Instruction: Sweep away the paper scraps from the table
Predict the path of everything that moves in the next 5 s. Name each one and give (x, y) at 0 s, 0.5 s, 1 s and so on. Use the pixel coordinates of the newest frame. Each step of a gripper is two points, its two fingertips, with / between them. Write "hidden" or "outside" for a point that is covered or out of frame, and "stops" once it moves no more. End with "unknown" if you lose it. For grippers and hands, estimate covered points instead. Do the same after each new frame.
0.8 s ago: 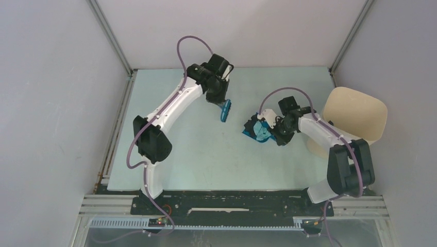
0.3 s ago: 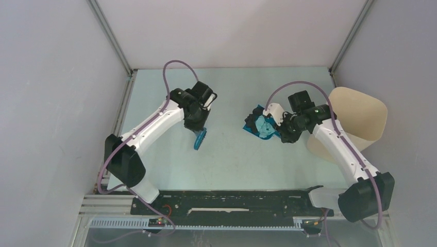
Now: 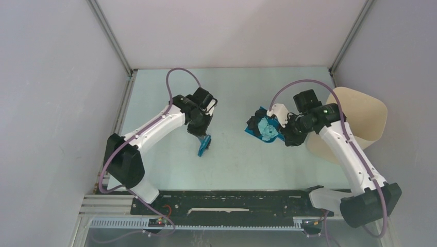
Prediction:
blue hand brush: (203, 143) (208, 142) (208, 142) (227, 142) (236, 140) (240, 139) (240, 139) (239, 139) (235, 139) (229, 139) (224, 142)
blue dustpan: (267, 128) (283, 107) (314, 94) (341, 97) (361, 101) (373, 104) (377, 100) (377, 98) (352, 89) (278, 112) (264, 144)
light blue paper scrap: (268, 129) (284, 109) (312, 95) (341, 96) (359, 101) (359, 108) hidden hidden hidden hidden hidden
black paper scraps: (257, 121) (274, 98) (307, 82) (334, 85) (349, 93) (347, 105) hidden hidden hidden hidden hidden
robot's left gripper: (203, 138)/(203, 138) (207, 137)/(207, 137) (209, 138)/(209, 138) (221, 140)/(221, 140) (225, 133)/(225, 133) (231, 136)/(231, 136) (230, 135)/(230, 135) (229, 134)/(229, 134) (228, 134)/(228, 134) (221, 135)/(221, 135) (217, 138)/(217, 138)
robot's right gripper: (287, 143)/(288, 142) (301, 129)/(302, 128) (324, 120)/(326, 119) (354, 120)/(356, 120) (382, 124)/(384, 123) (400, 120)/(401, 118) (408, 107)/(409, 104) (406, 109)/(407, 107) (387, 87)/(388, 85) (302, 120)/(303, 118) (287, 158)/(287, 157)

